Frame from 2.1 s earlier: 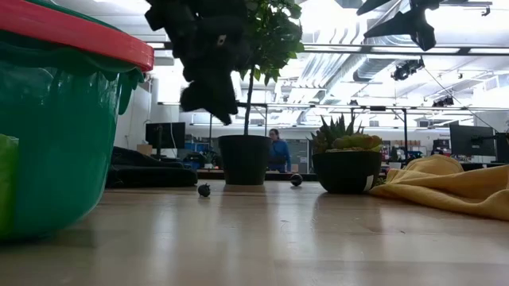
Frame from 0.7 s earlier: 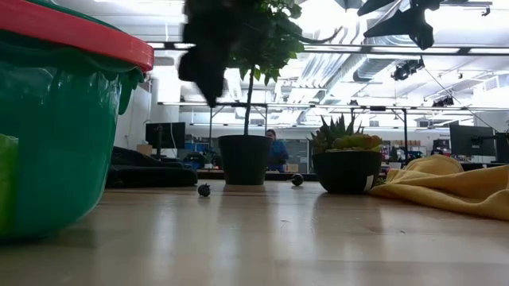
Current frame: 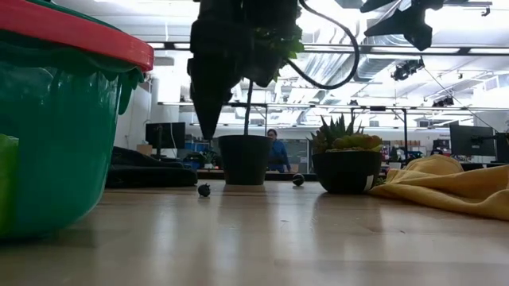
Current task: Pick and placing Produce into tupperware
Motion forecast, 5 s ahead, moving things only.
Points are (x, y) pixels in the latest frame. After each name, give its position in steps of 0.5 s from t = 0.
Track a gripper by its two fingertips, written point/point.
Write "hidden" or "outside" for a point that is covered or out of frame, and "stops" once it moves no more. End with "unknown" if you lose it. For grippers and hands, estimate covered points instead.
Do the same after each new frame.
robot's left gripper: (209, 127)/(211, 123) (220, 127)/(231, 123) (215, 126)/(232, 123) (195, 122)/(215, 122) (199, 148)/(221, 149) (196, 167)/(218, 170) (199, 168)/(220, 171) stops
robot's right gripper: (360, 13)/(364, 34) (360, 12)/(364, 34) (361, 10)/(363, 31) outside/(369, 12) outside outside/(382, 5) stops

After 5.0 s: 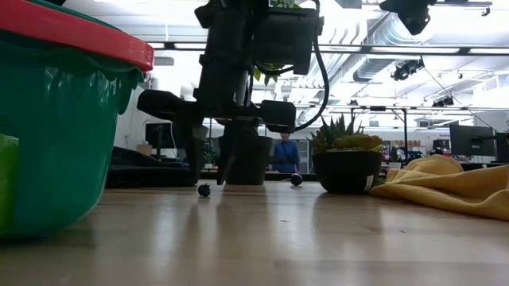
robot's left gripper: (201, 168)/(221, 171) (195, 167)/(214, 170) (195, 159)/(215, 162) (199, 129)/(218, 130) (189, 123)/(207, 124) (205, 105)/(222, 104) (193, 136)/(212, 136) (198, 153)/(219, 151) (199, 155)/(220, 153) (198, 172)/(219, 171) (199, 176)/(220, 175)

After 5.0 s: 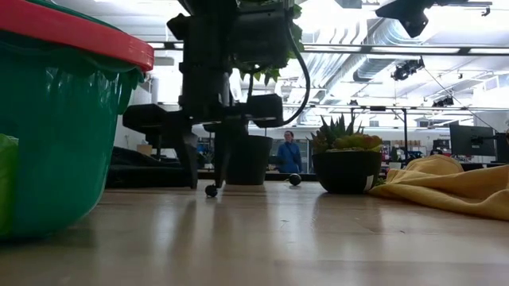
dark blueberry: (211, 191) (202, 191) (199, 190) stops
robot's left gripper: (199, 176)/(220, 175) (189, 176)/(210, 176) (191, 175)/(211, 175) (194, 175)/(215, 175) (193, 176)/(213, 176) (191, 177)/(211, 177) (192, 177)/(211, 177) (200, 177)/(204, 177) (197, 177)/(208, 177) (197, 178)/(214, 178) (190, 184)/(207, 184)

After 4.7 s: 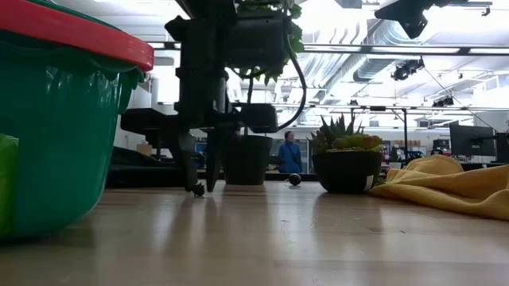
dark blueberry: (198, 190) (197, 190) (196, 190) (197, 187) (199, 184) (202, 171) (225, 114) (206, 59) (157, 17) hidden hidden
robot's left gripper: (195, 179)/(212, 179) (190, 184)/(207, 184) (195, 184)/(203, 184) (203, 179)/(213, 178) (199, 176)/(208, 175) (200, 168)/(209, 166) (219, 113)/(228, 110) (203, 60)/(209, 56) outside outside outside
robot's right gripper: outside/(375, 16) outside/(375, 16) outside/(374, 16) outside/(374, 16) outside/(373, 17) outside/(372, 16) outside/(371, 17) outside/(371, 18) outside/(364, 16) (354, 3)/(354, 21) (352, 1)/(353, 21)

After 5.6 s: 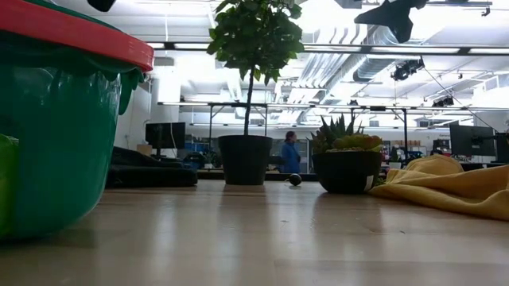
robot's left gripper: outside outside outside outside outside outside outside (190, 2)/(190, 2) outside outside outside
robot's right gripper: (352, 1)/(353, 21) (352, 1)/(353, 21) (353, 5)/(354, 22) (344, 49)/(348, 64) (331, 68)/(336, 82) (319, 82)/(325, 93) (324, 112)/(330, 120) (310, 118)/(317, 125) (302, 134)/(311, 140) (307, 146)/(317, 153) (304, 155)/(314, 160)

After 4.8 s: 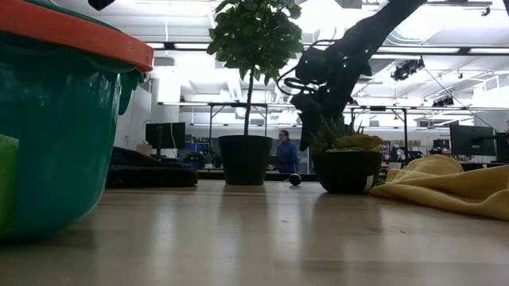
robot's left gripper: outside outside outside outside outside outside outside stops
robot's right gripper: (303, 152)/(314, 156) (304, 156)/(315, 160) (308, 158)/(320, 162) (303, 156)/(315, 161) (301, 160)/(313, 166) (296, 161)/(309, 168) (294, 164)/(309, 172) (295, 166)/(310, 172) (295, 167)/(310, 173) (292, 174)/(307, 177) (292, 173)/(307, 176)

